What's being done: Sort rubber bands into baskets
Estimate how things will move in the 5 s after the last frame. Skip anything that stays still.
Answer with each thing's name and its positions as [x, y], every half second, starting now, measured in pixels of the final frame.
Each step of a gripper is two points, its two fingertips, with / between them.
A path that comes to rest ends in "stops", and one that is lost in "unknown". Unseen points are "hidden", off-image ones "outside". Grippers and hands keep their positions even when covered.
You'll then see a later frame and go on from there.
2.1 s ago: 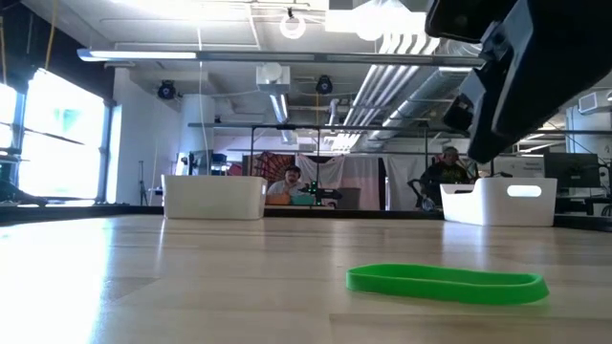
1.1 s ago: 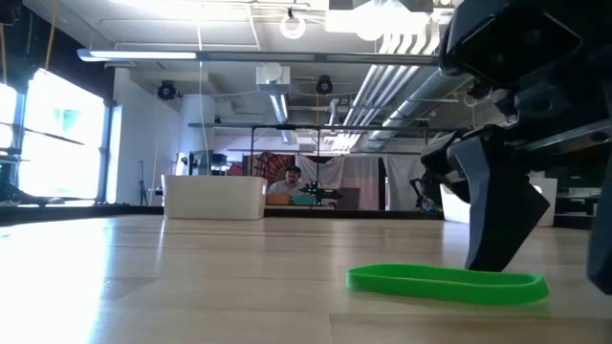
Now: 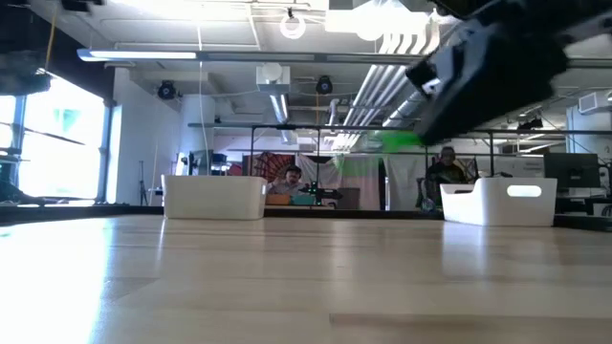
green rubber band: [379, 150] [320, 118] [303, 115] [289, 91] [289, 90] [288, 89] [288, 86] [281, 100] [261, 141] [241, 151] [213, 162]
robot's left gripper: outside [168, 77]/[154, 45] [228, 90]/[227, 77] [241, 102]/[244, 95] [268, 109]/[272, 100] [273, 101]/[277, 88] [274, 98]/[275, 95] [274, 97]/[274, 97] [272, 114]/[272, 114] [247, 130]/[247, 130] [225, 146]/[225, 146]
robot's right gripper: [428, 146]/[428, 146] [363, 113]/[363, 113] [331, 107]/[331, 107] [317, 86]/[317, 86] [315, 83]/[315, 83] [314, 81]/[314, 81] [314, 81]/[314, 81] [310, 69]/[314, 74] [308, 67]/[316, 77] [310, 77]/[318, 85] [310, 82]/[318, 89]

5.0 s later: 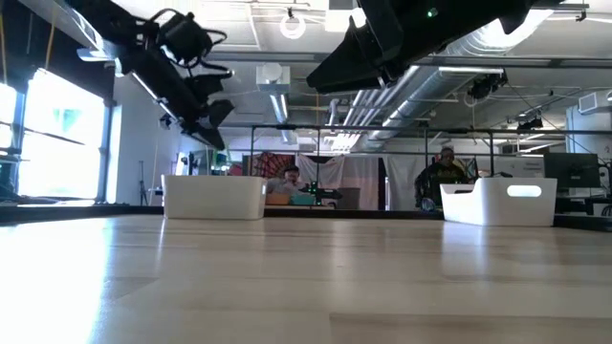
robot's left gripper: [225, 146]/[225, 146] [222, 166]/[222, 166] [221, 169]/[226, 169] [243, 155]/[245, 155] [258, 145]/[258, 145] [266, 136]/[266, 136] [269, 133]/[269, 133] [262, 143]/[263, 142] [268, 120]/[268, 120] [260, 112]/[260, 112] [243, 99]/[243, 99]
robot's right gripper: [310, 82]/[318, 89] [310, 82]/[318, 89] [312, 88]/[320, 94] [321, 113]/[325, 114] [331, 132]/[331, 132] [382, 108]/[382, 108] [386, 106]/[386, 106] [387, 106]/[387, 106] [407, 90]/[407, 90] [418, 86]/[418, 86] [431, 73]/[431, 73]

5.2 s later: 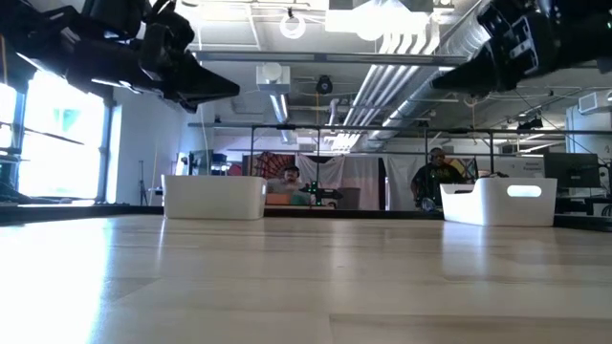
robot's left gripper: [241, 91]/[241, 91] [240, 84]/[240, 84] [233, 71]/[232, 70] [219, 66]/[219, 66] [189, 70]/[188, 70] [167, 54]/[166, 54] [160, 65]/[160, 64] [161, 64]/[160, 64] [162, 66]/[161, 66] [162, 61]/[161, 61] [158, 102]/[158, 101]
robot's right gripper: [432, 83]/[432, 83] [463, 82]/[463, 82] [477, 90]/[477, 90] [479, 98]/[479, 98] [480, 104]/[480, 104] [477, 112]/[477, 112] [474, 109]/[474, 109] [472, 111]/[472, 111] [472, 114]/[472, 114] [473, 119]/[473, 119] [474, 120]/[474, 120]

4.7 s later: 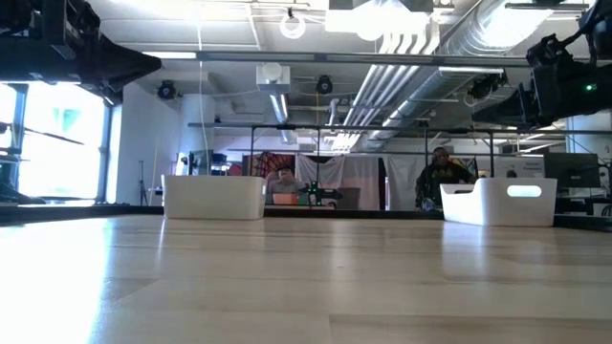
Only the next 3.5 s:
robot's left gripper: [162, 62]/[162, 62] [158, 103]/[158, 103] stops

